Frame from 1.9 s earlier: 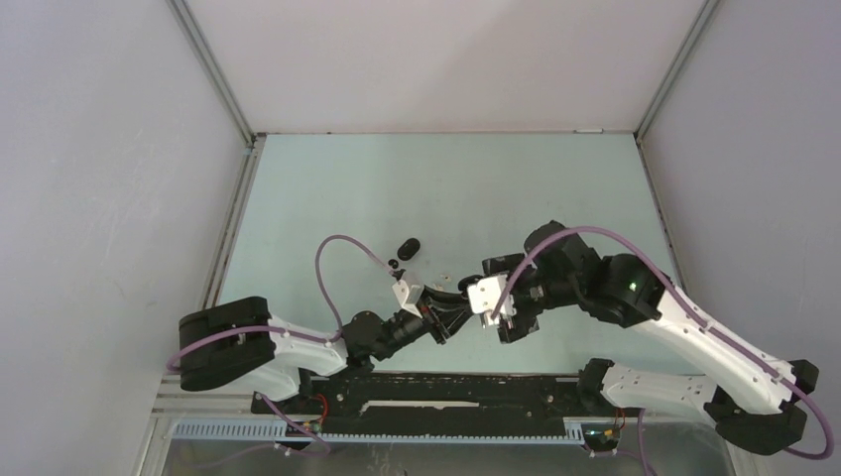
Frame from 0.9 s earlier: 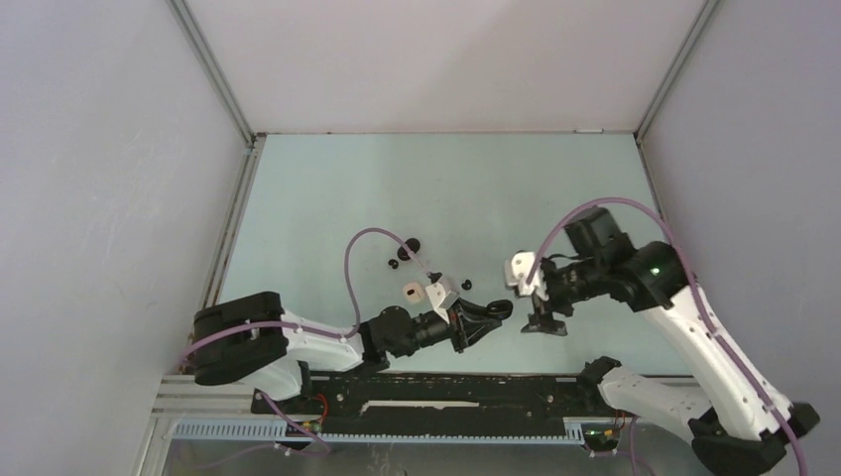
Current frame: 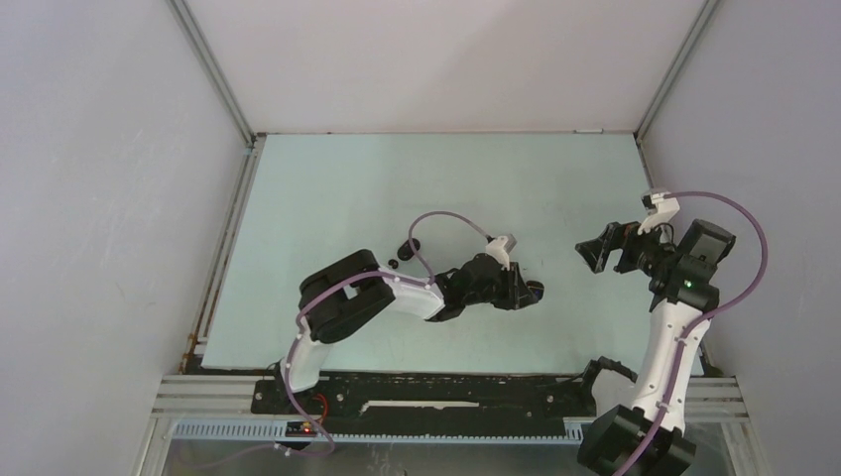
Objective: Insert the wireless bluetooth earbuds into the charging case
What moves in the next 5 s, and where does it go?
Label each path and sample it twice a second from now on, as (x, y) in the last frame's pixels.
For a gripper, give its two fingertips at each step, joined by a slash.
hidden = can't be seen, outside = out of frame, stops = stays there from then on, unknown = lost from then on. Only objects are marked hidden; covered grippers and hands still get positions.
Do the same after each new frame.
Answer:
robot's left gripper: (532, 299)/(536, 300) (522, 301)/(529, 301) (490, 301)/(506, 303) (408, 287)/(427, 290) (362, 303)/(380, 300) (351, 312)/(372, 306) (345, 311)/(365, 304) (348, 312)/(368, 305) (357, 313)/(376, 307) (414, 308)/(428, 312) (444, 315)/(452, 316)
robot's right gripper: (578, 244)/(610, 237) (579, 244)/(613, 236) (580, 245)/(614, 236) (490, 296)/(501, 271) (432, 301)/(443, 280) (401, 295)/(415, 275) (403, 306)/(416, 286) (408, 302)/(420, 284) (428, 312)/(434, 296) (451, 324)/(449, 304) (462, 322)/(460, 302)

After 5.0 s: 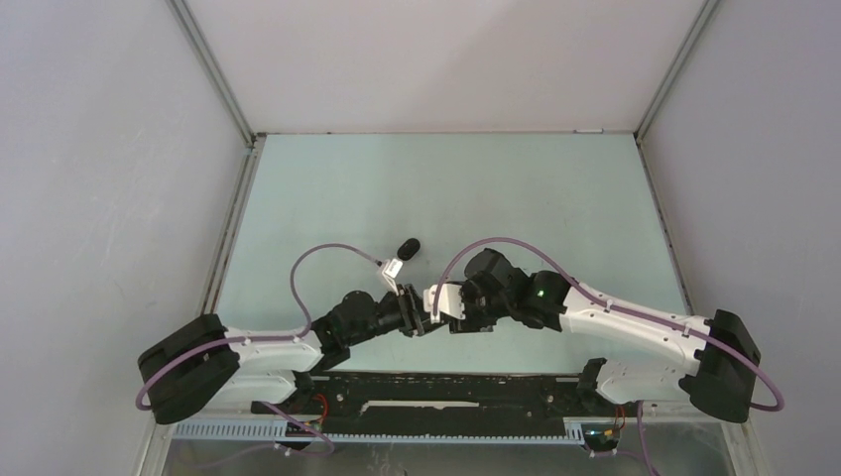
cream charging case: hidden hidden (461, 329) (465, 338) (468, 343) (468, 342) (469, 342) (470, 343) (475, 343) (459, 330) (443, 317)
robot's left gripper: (445, 315)/(453, 316) (454, 316)/(458, 316) (456, 324)/(457, 325) (464, 342)/(465, 346) (470, 348)/(471, 353) (471, 344)/(472, 352) (473, 346)/(475, 353) (473, 347)/(475, 354) (474, 352)/(476, 359) (468, 343)/(470, 349) (445, 325)/(448, 330)
robot's right gripper: (461, 322)/(459, 302) (455, 322)/(452, 301) (469, 316)/(468, 283) (480, 330)/(477, 311) (479, 349)/(474, 332) (477, 345)/(475, 337) (480, 344)/(478, 336) (480, 344)/(478, 336) (478, 327)/(478, 315) (490, 292)/(491, 279) (482, 271)/(485, 265)

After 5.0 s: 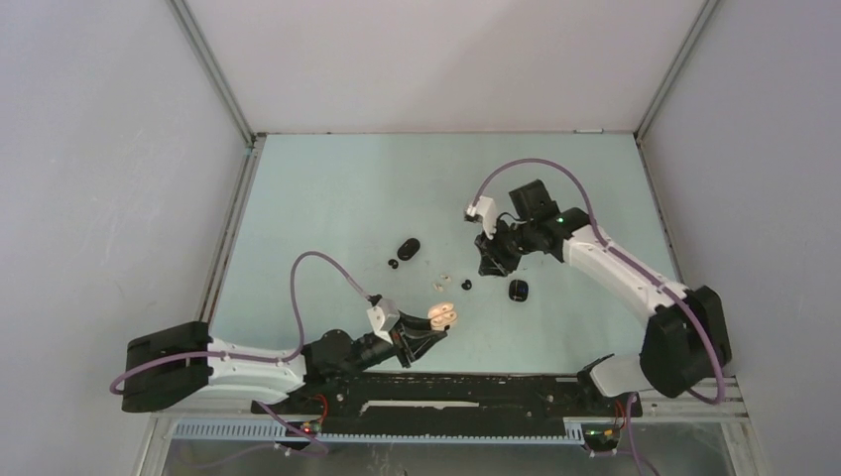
robot's right gripper: (480, 272)/(482, 266) (447, 271)/(453, 262) (440, 277)/(445, 269) (439, 273)/(444, 264) (444, 275)/(449, 267) (456, 267)/(460, 261) (460, 273)/(463, 268) (459, 266)/(463, 261) (458, 263)/(461, 259) (454, 268)/(457, 264) (455, 272)/(460, 266)

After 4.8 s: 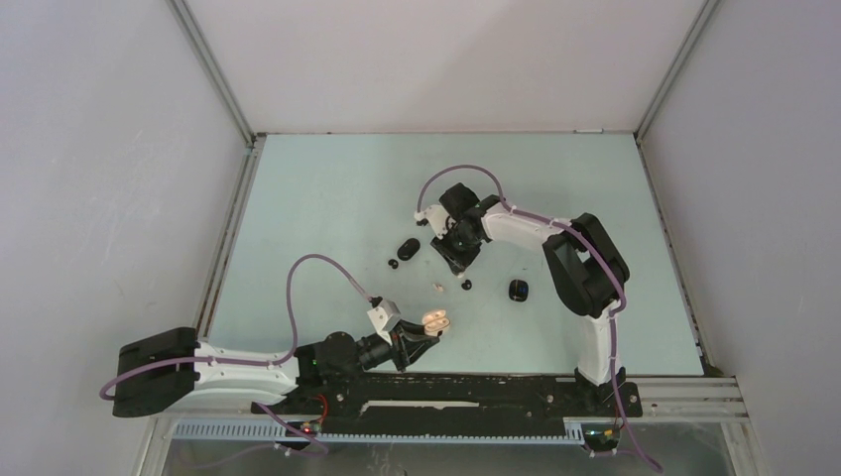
cream charging case: (435, 321) (435, 321) (441, 316) (446, 310) (452, 305) (457, 294) (461, 283) stops
cream earbud: (460, 274) (461, 277) (466, 273) (472, 269) (477, 264) (466, 266) (456, 267) (454, 264) (455, 267) hidden hidden
robot's left gripper: (435, 331)/(438, 336) (435, 331)/(438, 336) (435, 331)/(438, 336) (433, 329)/(437, 334) (449, 315)/(454, 319) (464, 299)/(468, 304) (466, 293)/(470, 297) (472, 287)/(476, 290) (469, 282)/(473, 285) (469, 281)/(473, 284) (471, 288)/(475, 292)
robot's right gripper: (455, 272)/(459, 266) (460, 277)/(466, 269) (465, 275)/(468, 271) (470, 258)/(472, 254) (477, 257)/(478, 253) (463, 265)/(464, 262) (459, 267)/(459, 265) (457, 262)/(458, 260) (457, 261)/(457, 259) (460, 267)/(461, 261) (466, 278)/(467, 273)

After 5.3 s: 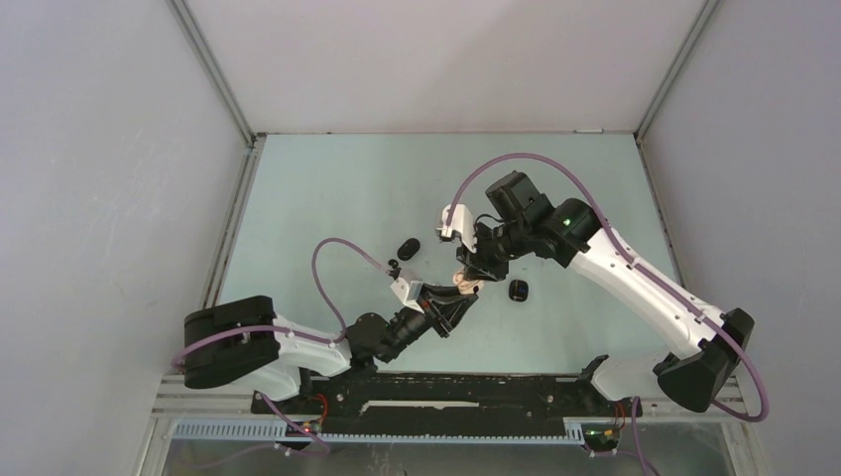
cream charging case: (468, 281) (462, 283) (433, 280) (405, 271) (401, 275) stops
cream earbud: hidden hidden (490, 291) (498, 300) (491, 310) (491, 310) (491, 310) (491, 310) (491, 310) hidden hidden
robot's left gripper: (472, 290)/(476, 294) (467, 292)/(471, 296) (436, 289)/(441, 292) (404, 281)/(409, 283) (405, 286)/(410, 288) stops
robot's right gripper: (465, 277)/(465, 272) (466, 277)/(466, 276) (495, 292)/(496, 291) (487, 307)/(494, 299) (493, 279)/(498, 269) (495, 296)/(492, 284) (498, 310)/(493, 298) (493, 311)/(489, 302) stops

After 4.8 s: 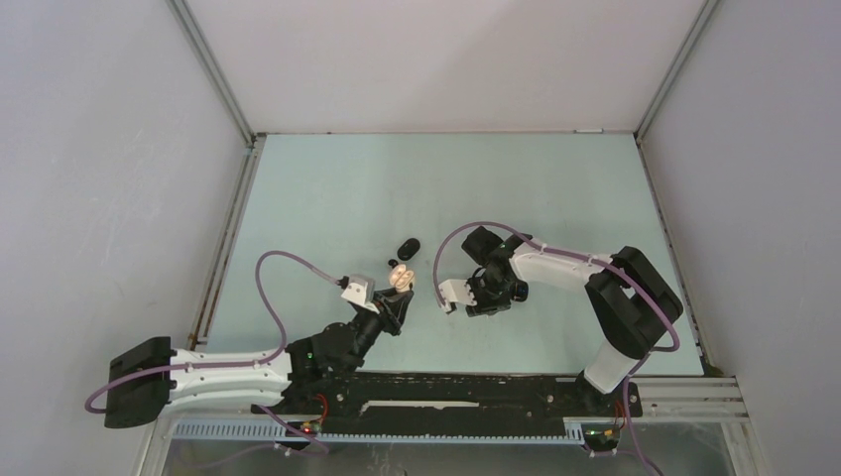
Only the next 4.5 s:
cream charging case: (401, 277) (406, 282) (418, 285) (439, 286) (460, 288) stops
robot's left gripper: (405, 288)/(410, 290) (406, 288)/(411, 290) (424, 296)/(430, 299) (455, 295)/(460, 299) (460, 298)/(465, 303) stops
robot's right gripper: (490, 313)/(487, 305) (494, 308)/(493, 305) (492, 268)/(491, 264) (472, 266)/(472, 262) (471, 281)/(470, 279) (462, 285)/(461, 284) (458, 290)/(456, 290) stops

